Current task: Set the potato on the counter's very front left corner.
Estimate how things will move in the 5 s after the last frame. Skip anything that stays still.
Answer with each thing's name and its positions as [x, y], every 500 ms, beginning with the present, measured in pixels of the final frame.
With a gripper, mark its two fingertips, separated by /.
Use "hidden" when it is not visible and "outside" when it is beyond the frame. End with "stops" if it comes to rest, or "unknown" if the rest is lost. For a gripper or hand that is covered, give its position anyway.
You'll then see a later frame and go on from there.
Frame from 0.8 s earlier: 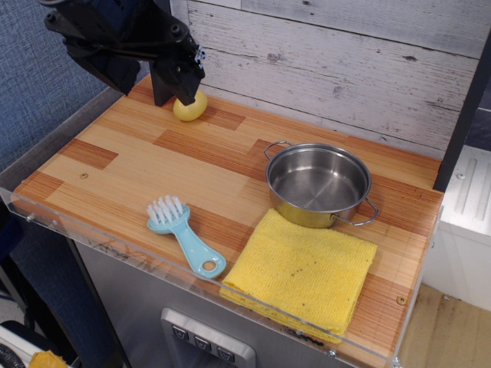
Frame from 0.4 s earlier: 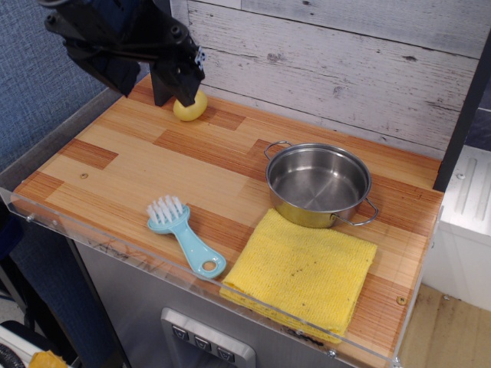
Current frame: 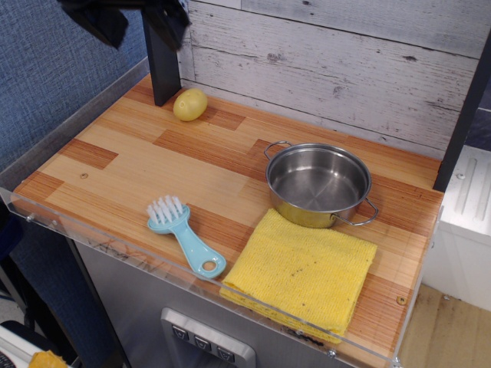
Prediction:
yellow potato: [190, 105] [190, 105] [190, 105] [190, 105] [190, 105] [190, 105] [186, 104] [186, 102] [184, 102] [180, 75] [136, 69]
black robot gripper: [117, 48]/[177, 51] [102, 43]/[155, 47] [128, 61]/[176, 65] [157, 81]/[202, 86] [175, 96]/[219, 102] [166, 105]/[210, 111] [162, 121]/[203, 128] [168, 121]/[199, 126] [168, 122]/[197, 125] [164, 95]/[196, 99] [121, 92]/[158, 95]

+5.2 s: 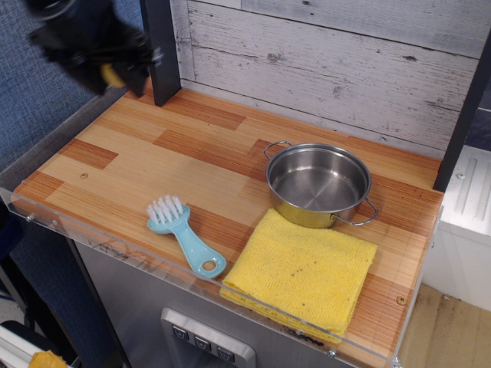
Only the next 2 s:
yellow potato: [114, 71] [43, 111] [42, 143] [50, 166] [57, 181]
black robot gripper: [101, 94]/[140, 97] [28, 136]/[68, 134] [27, 168]/[64, 166] [34, 190]/[70, 188] [39, 204]/[79, 201]

